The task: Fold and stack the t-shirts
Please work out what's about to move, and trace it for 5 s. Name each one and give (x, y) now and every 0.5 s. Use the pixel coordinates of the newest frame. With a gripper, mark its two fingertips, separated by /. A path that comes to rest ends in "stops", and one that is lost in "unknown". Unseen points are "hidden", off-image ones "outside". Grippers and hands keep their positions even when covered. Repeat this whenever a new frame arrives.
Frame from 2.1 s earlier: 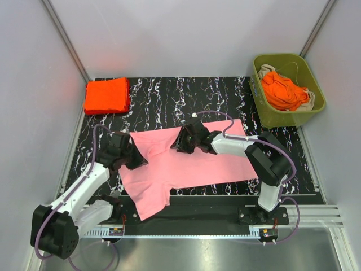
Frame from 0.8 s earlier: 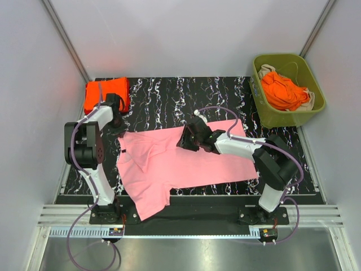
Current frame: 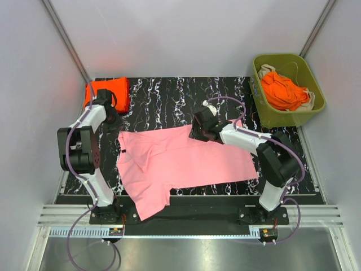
robot's left gripper: (116, 132)/(121, 129) (122, 135)/(122, 135) (121, 130)/(121, 130) (112, 123)/(117, 120) (132, 154)/(140, 150) (139, 164)/(146, 161) (140, 161)/(144, 159) (138, 161)/(143, 159) (141, 156)/(141, 156) (132, 141)/(132, 141) (133, 141)/(133, 141)
robot's right gripper: (190, 136)/(196, 137) (198, 134)/(203, 135) (201, 132)/(207, 133) (198, 129)/(203, 131) (165, 141)/(170, 144) (162, 146)/(167, 149) (162, 146)/(167, 149) (162, 144)/(166, 147) (163, 142)/(167, 144) (153, 145)/(157, 147) (149, 153)/(153, 155)

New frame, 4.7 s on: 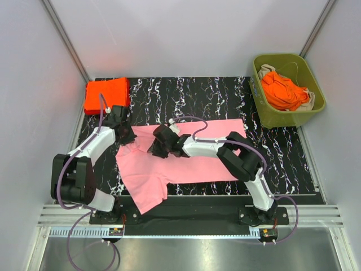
robot's left gripper: (133, 141)/(133, 141) (133, 141)/(133, 141) (134, 140)/(134, 140) (134, 139)/(134, 139) (133, 145)/(133, 145) (131, 157)/(134, 156) (131, 133)/(136, 132) (130, 135)/(134, 134) (128, 125)/(135, 123) (135, 149)/(142, 147) (133, 155)/(137, 152)
robot's right gripper: (149, 151)/(153, 153) (149, 151)/(153, 153) (148, 149)/(151, 151) (153, 147)/(153, 147) (155, 146)/(155, 146) (154, 153)/(157, 153) (174, 137)/(178, 138) (195, 132)/(199, 133) (197, 128)/(202, 128) (179, 135)/(184, 137) (163, 152)/(166, 153)

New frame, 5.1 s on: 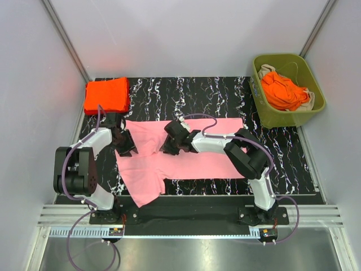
pink t-shirt: (178, 154) (178, 154) (178, 154) (178, 154) (178, 154) (178, 154) (179, 153) (180, 148) stops
robot's left gripper: (132, 155)/(137, 152) (132, 155)/(136, 152) (134, 153)/(134, 153) (131, 153)/(132, 152) (129, 162)/(138, 158) (139, 140)/(147, 137) (145, 136)/(153, 133) (146, 129)/(154, 127) (150, 161)/(160, 163) (155, 185)/(165, 188) (143, 192)/(153, 193)
robot's right gripper: (161, 150)/(164, 151) (158, 150)/(160, 151) (160, 149)/(160, 149) (163, 150)/(163, 150) (168, 145)/(172, 146) (198, 130)/(202, 131) (209, 127)/(211, 128) (211, 122)/(213, 123) (216, 122)/(219, 123) (222, 127)/(225, 128) (220, 129)/(224, 130)

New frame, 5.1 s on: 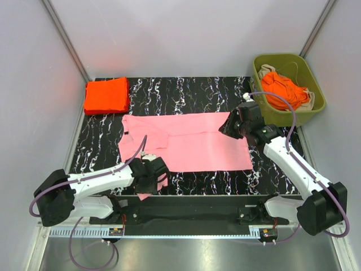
pink t-shirt: (180, 147) (180, 147) (180, 147) (180, 147) (180, 146) (180, 146) (180, 146) (181, 145) (181, 141) (182, 137) (182, 135)
robot's left gripper: (144, 192)/(152, 192) (139, 195)/(148, 194) (143, 196)/(144, 196) (144, 192)/(144, 192) (143, 188)/(143, 188) (142, 185)/(142, 185) (140, 184)/(140, 184) (140, 181)/(140, 181) (133, 163)/(133, 163) (133, 147)/(133, 147) (136, 133)/(136, 133)
robot's right gripper: (220, 129)/(223, 131) (220, 129)/(223, 131) (220, 130)/(223, 131) (236, 146)/(238, 148) (246, 159)/(249, 163) (248, 164)/(251, 168) (248, 166)/(251, 171) (250, 168)/(250, 168) (248, 153)/(248, 153) (246, 136)/(246, 136) (247, 138)/(247, 138)

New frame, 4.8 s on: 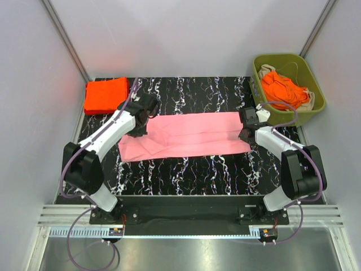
robot's right gripper: (247, 139)/(247, 139) (248, 135)/(248, 135) (248, 134)/(248, 134) (246, 131)/(246, 131) (244, 130)/(246, 131) (242, 129)/(245, 130) (241, 130)/(243, 132) (242, 133)/(244, 135) (243, 132)/(243, 132) stops

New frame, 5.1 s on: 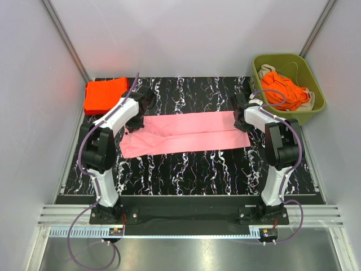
robot's left gripper: (130, 131)/(130, 131) (131, 130)/(131, 130) (132, 128)/(132, 128) (136, 120)/(136, 120) (139, 118)/(139, 118) (143, 113)/(143, 113) (141, 113)/(147, 114) (136, 138)/(143, 137) (126, 150)/(132, 149) (112, 158)/(118, 156) (127, 110)/(135, 107)
robot's right gripper: (245, 131)/(245, 131) (244, 130)/(245, 131) (243, 124)/(246, 125) (239, 120)/(242, 122) (231, 121)/(234, 122) (222, 123)/(226, 124) (219, 124)/(222, 125) (202, 133)/(204, 133) (220, 141)/(222, 141) (224, 143)/(226, 143) (193, 128)/(199, 127)

